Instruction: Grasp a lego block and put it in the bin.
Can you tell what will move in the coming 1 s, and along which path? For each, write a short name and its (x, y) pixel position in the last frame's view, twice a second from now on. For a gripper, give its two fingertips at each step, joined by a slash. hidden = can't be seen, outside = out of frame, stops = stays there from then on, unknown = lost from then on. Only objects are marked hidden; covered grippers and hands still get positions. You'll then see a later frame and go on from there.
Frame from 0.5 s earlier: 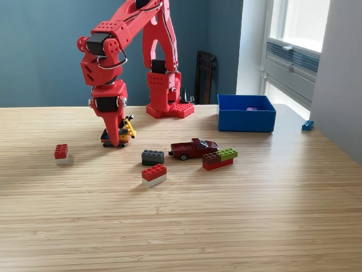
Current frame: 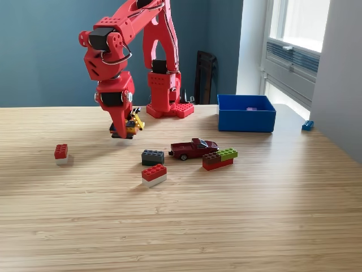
yellow and black lego excavator: (126, 126) (153, 107) (232, 84)
gripper: (130, 129)/(126, 136) (155, 110)/(152, 117) (232, 90)/(239, 93)

